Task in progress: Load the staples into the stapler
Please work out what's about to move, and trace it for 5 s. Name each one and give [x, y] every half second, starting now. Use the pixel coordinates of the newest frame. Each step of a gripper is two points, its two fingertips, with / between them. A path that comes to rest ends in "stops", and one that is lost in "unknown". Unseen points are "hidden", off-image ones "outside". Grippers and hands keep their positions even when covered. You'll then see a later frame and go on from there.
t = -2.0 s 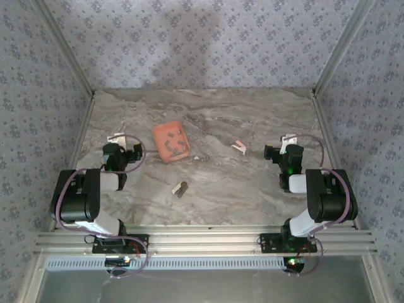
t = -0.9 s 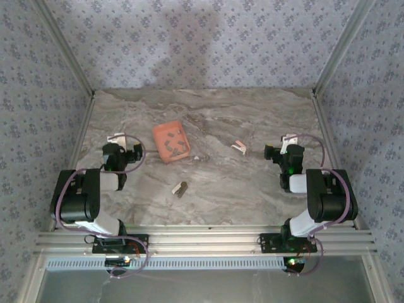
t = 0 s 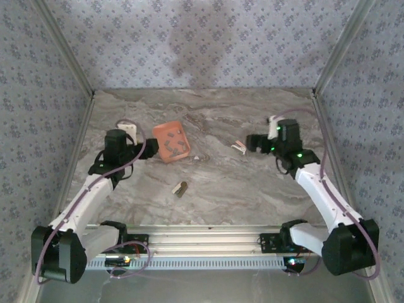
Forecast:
brown and white stapler: [180, 189] [180, 189] [180, 189] [180, 189] [180, 189] [180, 189] [180, 188] [183, 186] [193, 170] [209, 164] [220, 159]
robot's left gripper: [139, 142]/[155, 141] [142, 168]/[157, 163] [146, 173]/[160, 167] [144, 173]/[156, 166] [144, 173]/[156, 166] [144, 170]/[155, 163] [144, 168]/[155, 163] [147, 168]/[156, 164] [158, 165]/[167, 163] [184, 157]/[191, 158] [202, 155]/[208, 158]
robot's right gripper: [249, 138]/[271, 138] [197, 197]/[202, 176] [188, 202]/[181, 185] [186, 201]/[177, 185] [184, 198]/[177, 187] [184, 196]/[180, 190] [185, 195]/[183, 190] [186, 191]/[185, 185] [193, 174]/[194, 168] [208, 167]/[211, 161] [218, 162]/[222, 156]

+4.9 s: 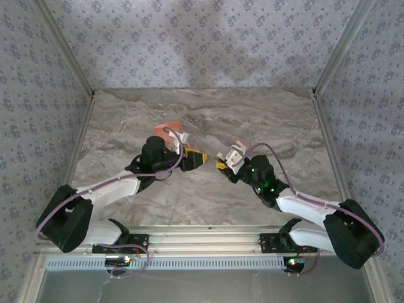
brown and white stapler: [221, 159] [218, 161] [217, 161] [216, 161] [215, 162] [210, 164] [205, 173] [200, 181] [178, 203] [153, 225] [153, 225]
robot's left gripper: [200, 153]/[206, 156] [208, 157]/[214, 159] [213, 156]/[218, 158] [214, 158]/[218, 159] [214, 159]/[217, 160] [209, 162]/[211, 165] [208, 169]/[209, 174] [209, 172]/[210, 176] [206, 164]/[208, 176] [197, 161]/[201, 172] [166, 153]/[178, 156]
robot's right gripper: [218, 162]/[222, 156] [215, 164]/[219, 158] [213, 163]/[217, 157] [213, 163]/[217, 157] [213, 164]/[220, 155] [221, 171]/[228, 158] [214, 177]/[216, 165] [211, 179]/[212, 172] [212, 176]/[212, 176] [213, 176]/[214, 173] [195, 206]/[194, 191]

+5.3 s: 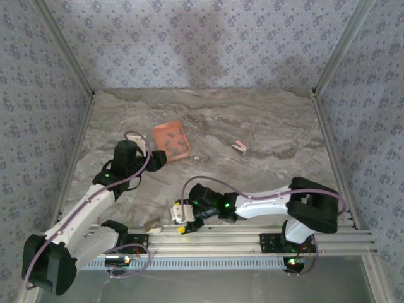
brown and white stapler: [153, 225] [153, 225] [151, 225] [150, 225] [159, 214] [178, 193] [184, 191] [189, 188] [201, 176] [205, 170] [206, 169]
robot's left gripper: [153, 155]/[164, 154] [149, 157]/[161, 155] [147, 158]/[158, 155] [144, 157]/[155, 154] [148, 158]/[159, 155] [151, 156]/[162, 154] [156, 156]/[166, 154] [160, 157]/[169, 155] [188, 167]/[194, 169] [199, 164]/[203, 168] [203, 165]/[205, 168]
robot's right gripper: [178, 227]/[175, 210] [155, 234]/[152, 219] [150, 233]/[147, 220] [149, 228]/[147, 221] [162, 207]/[162, 200] [180, 197]/[182, 186] [185, 196]/[188, 183] [189, 194]/[190, 186] [205, 173]/[207, 166] [208, 170]/[210, 164] [208, 169]/[210, 163]

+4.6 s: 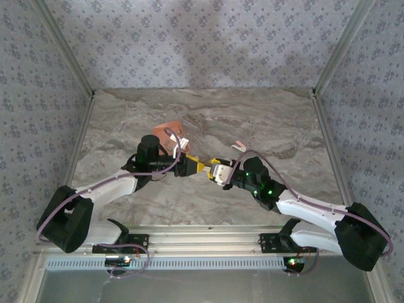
brown and white stapler: [206, 169] [206, 169] [202, 172] [198, 174] [200, 177] [205, 184] [205, 186] [203, 187] [202, 187] [203, 185] [204, 183]
robot's left gripper: [201, 163]/[204, 166] [204, 166]/[205, 167] [200, 164]/[201, 167] [200, 171]/[201, 175] [201, 175]/[201, 180] [199, 166]/[201, 178] [186, 160]/[194, 170] [192, 167]/[203, 175] [200, 177]/[209, 184] [202, 179]/[209, 185] [205, 182]/[206, 182]
robot's right gripper: [208, 170]/[210, 163] [207, 169]/[210, 162] [214, 176]/[220, 160] [209, 177]/[211, 167] [205, 180]/[205, 175] [206, 173]/[206, 173] [212, 168]/[215, 166] [222, 168]/[228, 166] [226, 170]/[233, 169] stops

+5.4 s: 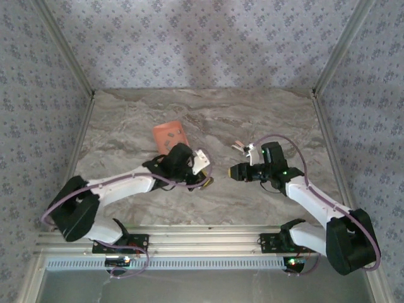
brown and white stapler: [205, 181] [207, 179] [207, 178] [206, 177] [206, 178] [206, 179] [209, 179] [213, 176] [217, 174] stops
robot's left gripper: [207, 177]/[208, 178] [209, 175]/[210, 177] [209, 174]/[209, 177] [209, 172]/[210, 174] [210, 175]/[210, 178] [211, 179]/[211, 181] [209, 175]/[210, 182] [175, 153]/[191, 161] [167, 155]/[184, 159] stops
robot's right gripper: [229, 172]/[234, 171] [218, 177]/[222, 177] [216, 180]/[220, 180] [216, 179]/[221, 178] [215, 187]/[220, 171] [205, 192]/[207, 177] [203, 187]/[204, 182] [218, 172]/[222, 171] [223, 170]/[227, 170] [215, 171]/[220, 171] [215, 166]/[228, 167]

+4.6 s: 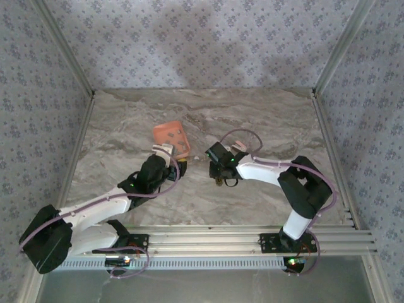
pink and white stapler: [239, 147] hidden hidden hidden hidden hidden [236, 148] [222, 160] [216, 164] stops
robot's left gripper: [167, 156]/[183, 160] [167, 156]/[183, 160] [167, 157]/[183, 161] [167, 157]/[183, 161] [168, 159]/[184, 164] [170, 157]/[186, 162] [182, 154]/[196, 159] [199, 157]/[210, 162] [206, 163]/[215, 167] [212, 160]/[216, 162] [214, 161]/[216, 162]
robot's right gripper: [214, 171]/[221, 172] [219, 162]/[233, 163] [231, 161]/[247, 156] [230, 154]/[245, 145] [234, 152]/[244, 147] [238, 151]/[244, 147] [235, 147]/[240, 142] [220, 166]/[223, 159] [214, 165]/[216, 158] stops

